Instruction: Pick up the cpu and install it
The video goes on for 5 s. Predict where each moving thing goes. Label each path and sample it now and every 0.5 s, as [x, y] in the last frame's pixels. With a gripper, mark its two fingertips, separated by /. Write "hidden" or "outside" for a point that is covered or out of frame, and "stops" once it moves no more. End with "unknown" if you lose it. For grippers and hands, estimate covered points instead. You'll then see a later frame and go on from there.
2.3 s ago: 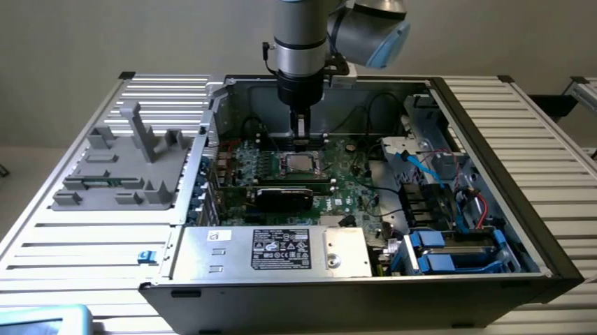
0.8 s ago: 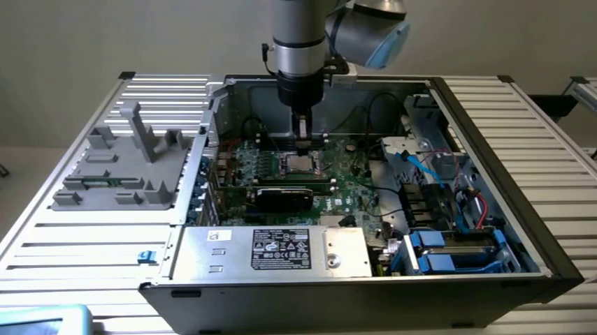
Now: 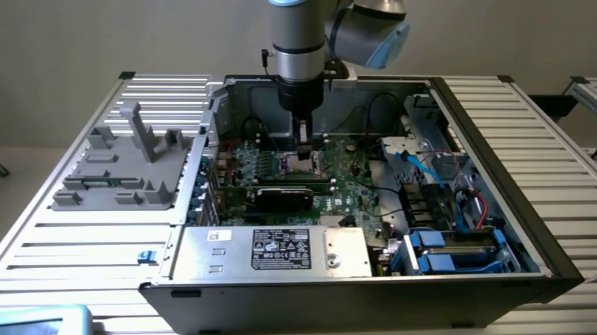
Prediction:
gripper: [304, 158]/[304, 157] [304, 161]/[304, 161] [304, 164]/[304, 164] [304, 166]/[304, 166] stops

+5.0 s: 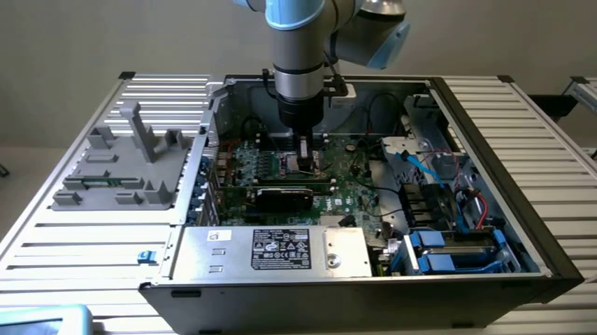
gripper: [304, 170]/[304, 170] [304, 170]/[304, 170] [304, 169]/[304, 169] [304, 169]/[304, 169] [302, 169]/[302, 168] [300, 168]/[300, 168] [298, 167]/[298, 167] [297, 167]/[297, 166] [296, 163]/[296, 163] [297, 157]/[297, 156] [301, 148]/[301, 148]

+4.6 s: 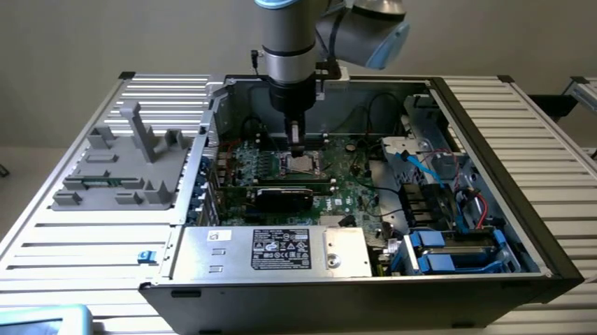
gripper: [297, 155]/[297, 155] [303, 146]/[303, 146] [314, 142]/[314, 142] [324, 142]/[324, 142] [331, 142]/[331, 141] [337, 141]/[337, 141] [346, 140]/[346, 140] [352, 140]/[352, 140] stops

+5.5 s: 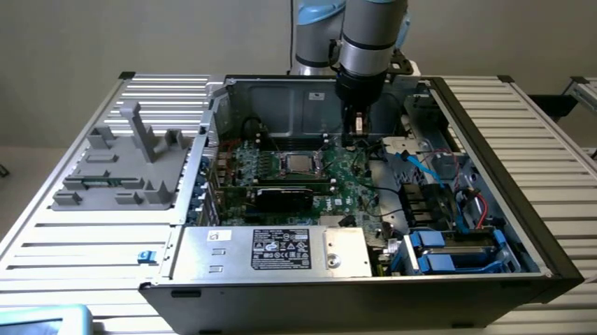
metal CPU socket load plate: [323, 153] [321, 153] [318, 153] [315, 154] [306, 158] [299, 162] stops
gripper: [346, 144]/[346, 144] [340, 143]/[340, 143] [332, 142]/[332, 141] [324, 141]/[324, 141] [321, 141]/[321, 141] [316, 141]/[316, 141] [304, 142]/[304, 142] [297, 145]/[297, 145] [291, 149]/[291, 149] [288, 153]/[288, 153] [286, 157]/[286, 156]

